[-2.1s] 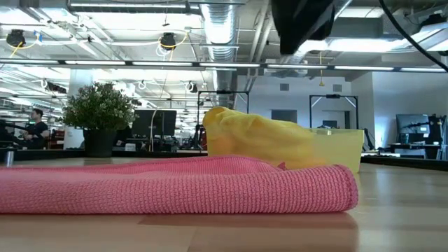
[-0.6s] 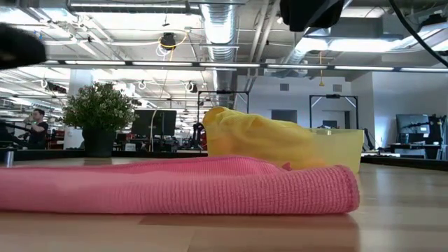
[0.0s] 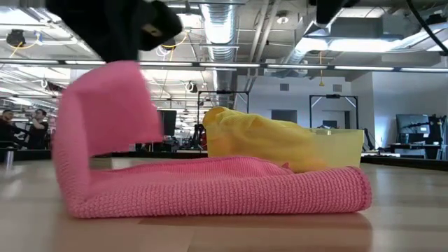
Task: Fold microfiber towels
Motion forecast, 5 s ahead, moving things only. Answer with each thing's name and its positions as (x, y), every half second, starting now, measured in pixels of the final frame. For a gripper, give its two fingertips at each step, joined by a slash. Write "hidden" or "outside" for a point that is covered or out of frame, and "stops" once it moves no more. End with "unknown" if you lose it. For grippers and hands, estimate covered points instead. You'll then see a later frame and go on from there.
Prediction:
pink microfiber towel: (183, 168) (225, 149) (246, 152) (252, 159) (255, 165) (258, 167) (262, 169) (265, 171) (265, 171) (269, 172) (274, 174)
robot's left gripper: (124, 80)/(124, 79) (224, 38)/(224, 38) (248, 48)/(248, 48) (259, 67)/(256, 65) (264, 66)/(261, 49) (237, 47)/(221, 23) (129, 10)/outside outside outside outside outside
robot's right gripper: outside/(325, 24) outside/(354, 23) outside/(354, 23) outside/(356, 22) outside/(356, 22) outside/(357, 22) outside/(284, 21) (228, 100)/(234, 111) (238, 159)/(245, 164) (255, 166)/(259, 172) (261, 164)/(265, 168)

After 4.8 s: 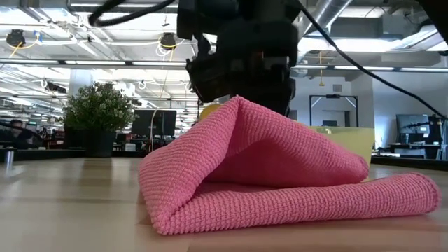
pink microfiber towel: (274, 174) (274, 174) (274, 174) (274, 174) (276, 175) (269, 174) (272, 163) (265, 139) (263, 136) (269, 132) (285, 131)
yellow microfiber towel: (256, 134) (256, 134) (256, 134) (256, 134) (256, 134) (256, 133) (258, 125) (255, 113) (257, 110) (260, 107) (259, 122)
robot's right gripper: (261, 168)/(262, 173) (276, 125)/(278, 132) (260, 142)/(270, 145) (276, 176)/(287, 176) (279, 186)/(289, 185) (279, 183)/(280, 183) (273, 143)/(273, 143) (270, 105)/(270, 105) (269, 94)/(269, 94) (277, 93)/(277, 93) (293, 78)/(293, 78)

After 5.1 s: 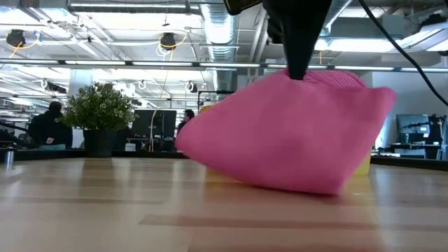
pink microfiber towel: (288, 131) (258, 101) (254, 104) (250, 107) (246, 111) stops
yellow microfiber towel: (259, 126) (258, 134) stops
robot's left gripper: outside outside outside outside outside outside outside outside (86, 16)/(86, 16) (96, 22)/(96, 22) (105, 61)/(105, 61)
robot's right gripper: (296, 79)/(296, 79) (263, 62)/(263, 62) (256, 83)/(256, 83) (257, 86)/(258, 87) (258, 79)/(259, 81) outside outside outside outside (377, 6)/(376, 6) (369, 45)/(369, 45)

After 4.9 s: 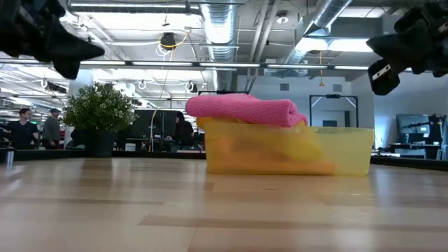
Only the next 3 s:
robot's left gripper: (104, 51)/(104, 51) (109, 66)/(109, 66) stops
robot's right gripper: (371, 41)/(371, 41) (367, 47)/(365, 49) stops

